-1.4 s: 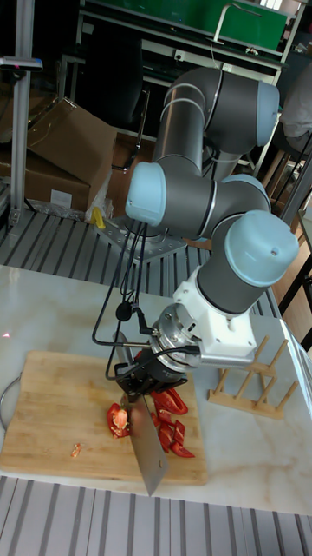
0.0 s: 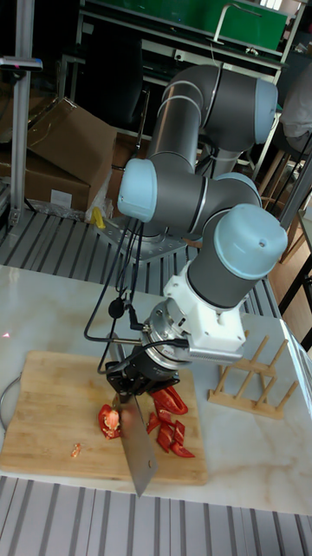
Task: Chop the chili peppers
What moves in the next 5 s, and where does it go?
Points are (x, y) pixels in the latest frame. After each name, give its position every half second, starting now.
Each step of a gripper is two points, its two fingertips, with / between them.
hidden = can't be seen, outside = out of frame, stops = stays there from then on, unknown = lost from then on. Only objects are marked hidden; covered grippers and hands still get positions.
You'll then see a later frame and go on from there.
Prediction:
steel cleaver: (133, 424) (131, 422) (129, 421) (130, 421) (132, 424) (135, 425) (135, 425) (139, 423) (144, 419) (150, 416) (148, 422)
black two-finger gripper: (123, 402)/(128, 400) (122, 400)/(126, 399) (121, 399)/(125, 398) (120, 400)/(124, 398) (121, 403)/(125, 401) (123, 405)/(127, 403) (123, 405)/(127, 403) (126, 403)/(130, 401) (131, 399)/(136, 397) (136, 395)/(141, 393) (135, 401)/(139, 400)

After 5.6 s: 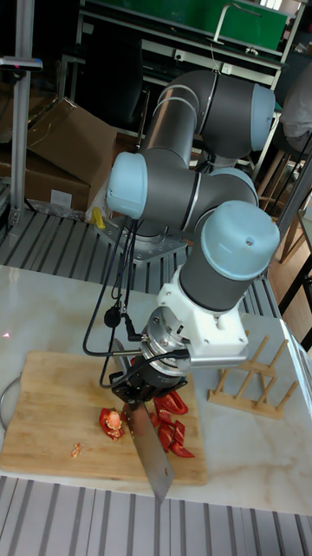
steel cleaver: (146, 430) (154, 433) (157, 428) (158, 419) (159, 410) (160, 400) (160, 389) (158, 388) (155, 386) (151, 383) (144, 382)
small red pepper slice: (130, 419) (139, 422) (143, 423) (146, 424) (149, 425) (150, 426) (150, 426) (150, 426) (150, 426) (150, 426) hidden
black two-finger gripper: (133, 409)/(137, 407) (143, 411)/(148, 410) (146, 405)/(151, 404) (148, 394)/(152, 393) (149, 384)/(154, 382) (151, 374)/(156, 373) (153, 364)/(157, 363) (148, 363)/(153, 361) (144, 360)/(149, 359) (139, 357)/(144, 355) (131, 356)/(136, 355)

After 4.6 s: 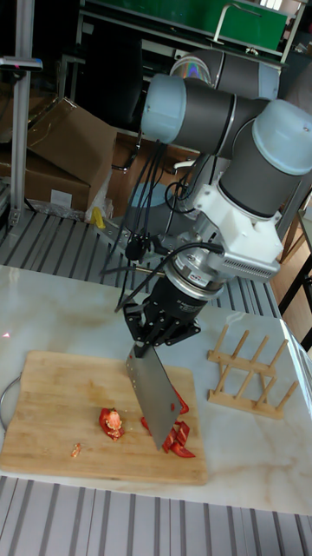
steel cleaver: (150, 382) (143, 382) (137, 382) (140, 384) (143, 386) (145, 399) (148, 415) (151, 424) (154, 422) (151, 419) (149, 415)
black two-finger gripper: (138, 356)/(143, 355) (130, 356)/(134, 355) (122, 357)/(127, 355) (126, 359)/(131, 358) (130, 362)/(135, 361) (131, 376)/(136, 374) (132, 393)/(137, 391) (134, 403)/(139, 401) (138, 402)/(142, 399) (135, 400)/(139, 397) (132, 397)/(136, 395)

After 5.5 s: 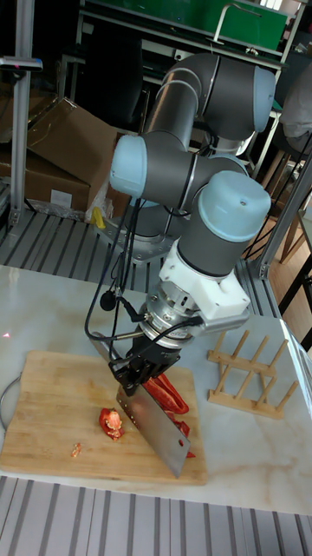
steel cleaver: (146, 411) (140, 408) (138, 407) (137, 407) (136, 407) (135, 408) (134, 409) (134, 409) (136, 408) (138, 409) (139, 407)
black two-finger gripper: (129, 395)/(133, 392) (125, 392)/(130, 389) (124, 390)/(128, 388) (124, 390)/(129, 388) (125, 390)/(129, 388) (125, 393)/(130, 391) (126, 396)/(130, 394) (126, 396)/(131, 394) (127, 395)/(131, 393) (129, 396)/(133, 394) (129, 394)/(134, 392)

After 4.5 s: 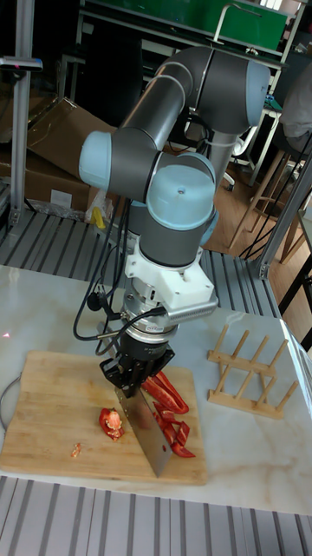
steel cleaver: (138, 409) (139, 407) (140, 404) (141, 402) (145, 418) (146, 428) (143, 427) (141, 426) (136, 416) (130, 405) (126, 400)
black two-finger gripper: (129, 396)/(133, 394) (129, 394)/(134, 392) (130, 392)/(134, 390) (131, 390)/(135, 388) (133, 406)/(138, 404) (134, 416)/(138, 413) (131, 414)/(135, 412) (128, 413)/(132, 410) (123, 406)/(127, 403) (117, 398)/(120, 395) (113, 395)/(117, 392)

